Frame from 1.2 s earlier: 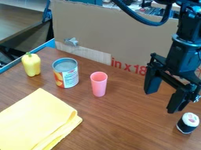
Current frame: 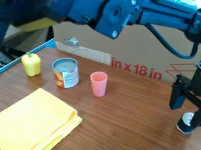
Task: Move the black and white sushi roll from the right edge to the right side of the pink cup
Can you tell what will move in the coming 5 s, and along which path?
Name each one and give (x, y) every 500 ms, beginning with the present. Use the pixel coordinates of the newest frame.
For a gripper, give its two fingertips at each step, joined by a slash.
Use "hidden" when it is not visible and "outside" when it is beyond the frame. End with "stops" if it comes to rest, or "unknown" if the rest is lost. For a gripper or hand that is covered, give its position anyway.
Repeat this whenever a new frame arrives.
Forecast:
black and white sushi roll: (188, 123) (188, 123) (188, 123) (187, 123) (178, 113) (154, 94) (134, 105) (130, 104) (128, 105) (126, 104) (126, 103)
black robot gripper: (173, 109)/(193, 127) (171, 112)/(191, 130) (170, 117)/(190, 135) (173, 122)/(188, 135) (166, 115)/(179, 125) (143, 98)/(158, 108) (122, 109)/(138, 118) (120, 108)/(133, 115) (118, 109)/(131, 116) (113, 108)/(130, 116) (106, 101)/(128, 111)

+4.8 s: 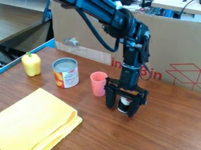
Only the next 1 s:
black robot gripper: (110, 108)/(130, 116) (101, 92)/(125, 103) (68, 80)/(95, 93)

